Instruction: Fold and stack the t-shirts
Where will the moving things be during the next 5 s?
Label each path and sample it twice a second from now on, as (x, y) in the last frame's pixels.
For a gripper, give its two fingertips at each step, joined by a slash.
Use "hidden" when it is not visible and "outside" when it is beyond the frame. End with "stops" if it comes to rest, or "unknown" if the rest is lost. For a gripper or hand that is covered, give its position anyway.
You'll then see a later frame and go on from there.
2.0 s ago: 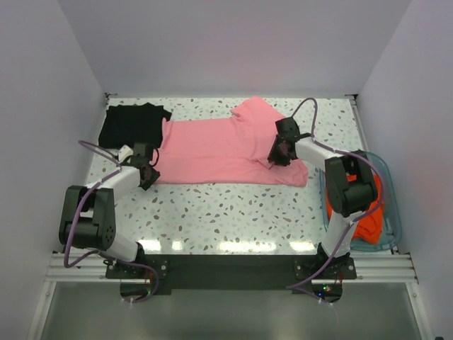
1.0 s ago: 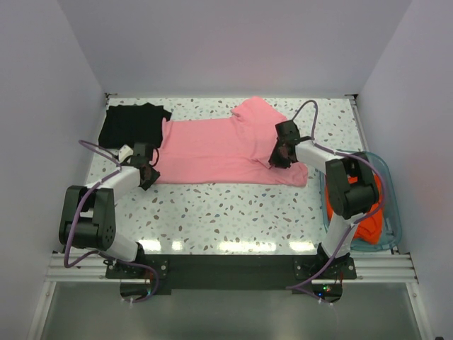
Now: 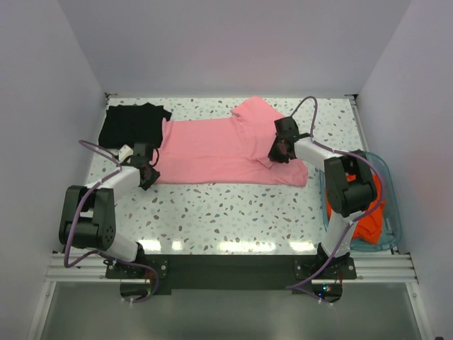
robot's right gripper: (271, 159)/(271, 159) (269, 159)/(275, 161) (269, 164)/(271, 165) (268, 160)/(269, 161) (265, 163)/(272, 166) (265, 166)/(270, 168) (266, 164)/(267, 164) (271, 168)/(271, 168) (271, 161)/(272, 161) (268, 155)/(268, 155) (265, 148)/(266, 148)

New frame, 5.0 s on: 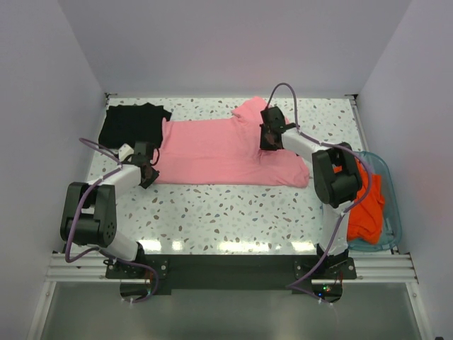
pink t-shirt: (235, 150) (235, 150) (235, 150) (235, 150) (234, 154) (231, 167) (230, 183) stops
robot's left gripper: (148, 182)/(151, 179) (144, 187)/(154, 177) (147, 187)/(154, 178) (148, 181)/(152, 177) (148, 184)/(148, 184) (136, 200)/(136, 200) (125, 201)/(134, 187) (143, 157)/(152, 151) (153, 148)/(159, 145) stops
robot's right gripper: (264, 148)/(266, 148) (263, 143)/(277, 144) (293, 175)/(310, 181) (294, 182)/(307, 187) (301, 183)/(301, 183) (306, 193)/(306, 193) (300, 191)/(318, 200) (281, 141)/(297, 145) (272, 129)/(287, 130) (263, 133)/(274, 132) (279, 135)/(279, 135)

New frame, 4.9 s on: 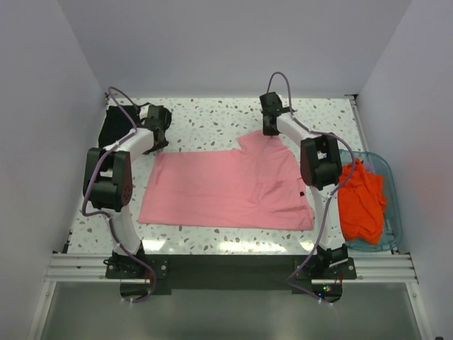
robot's left gripper: (153, 148)/(159, 146) (154, 149)/(160, 147) (156, 148)/(162, 146) (157, 152)/(161, 150) (159, 153)/(159, 153) (158, 147)/(158, 147) (159, 146)/(159, 146) (159, 145)/(159, 145) (158, 140)/(158, 140) (159, 142)/(159, 142) (153, 155)/(153, 155)
robot's right gripper: (272, 134)/(272, 134) (290, 139)/(290, 139) (294, 141)/(294, 141) (295, 142)/(295, 142) (295, 140)/(295, 140) (299, 129)/(299, 129) (280, 134)/(288, 136) (284, 134)/(284, 134) (287, 122)/(287, 122) (296, 124)/(296, 124) (297, 152)/(297, 152)

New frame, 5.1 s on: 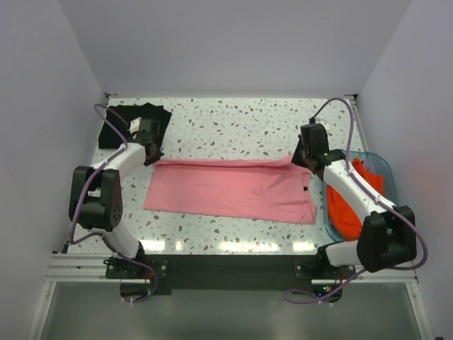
robot's left gripper: (152, 160)/(152, 160) (149, 174)/(149, 174) (146, 180)/(153, 174) (160, 176)/(164, 173) stops
robot's right gripper: (297, 158)/(297, 158) (299, 176)/(299, 176) (290, 178)/(303, 183) (265, 169)/(277, 170) (263, 172)/(267, 172) (268, 172)/(268, 172) (263, 176)/(269, 176) (260, 172)/(268, 171) (265, 173)/(265, 173) (268, 171)/(268, 171) (264, 178)/(272, 178)

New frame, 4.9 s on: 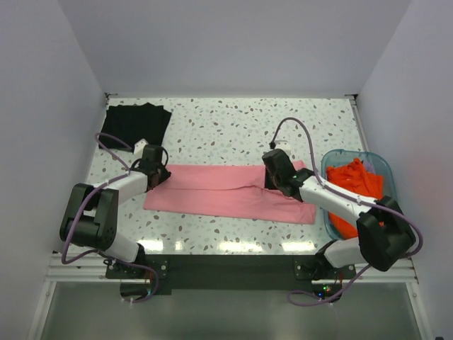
robot's right gripper: (267, 180)/(271, 180) (256, 172)/(268, 171) (266, 173)/(266, 173) (272, 181)/(272, 181) (265, 189)/(265, 189) (259, 193)/(260, 193) (255, 189)/(263, 191) (270, 176)/(279, 177) (279, 193)/(281, 193) (275, 198)/(276, 199) (286, 184)/(288, 184)

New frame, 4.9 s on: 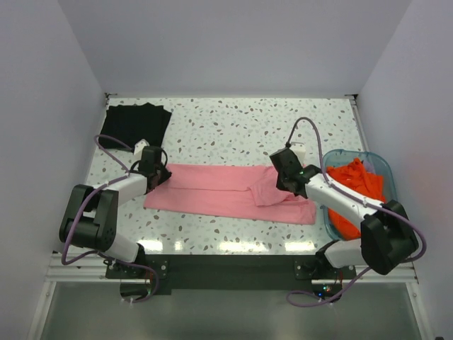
pink t-shirt: (231, 192) (232, 193) (231, 190) (230, 181) (232, 175) (233, 170) (242, 172) (247, 173) stops
robot's left gripper: (163, 176)/(167, 173) (163, 176)/(167, 174) (163, 177)/(167, 174) (179, 198)/(183, 194) (184, 186)/(196, 182) (190, 190)/(198, 190) (206, 213)/(213, 214) (216, 205)/(226, 205) (189, 220)/(197, 220) (194, 220)/(202, 219) (197, 225)/(202, 225)
robot's right gripper: (284, 184)/(286, 184) (290, 201)/(291, 202) (277, 194)/(283, 195) (269, 141)/(277, 143) (266, 134)/(283, 135) (263, 137)/(280, 140) (254, 128)/(272, 129) (255, 124)/(276, 123) (246, 141)/(269, 141) (236, 174)/(257, 172) (232, 175)/(252, 172)

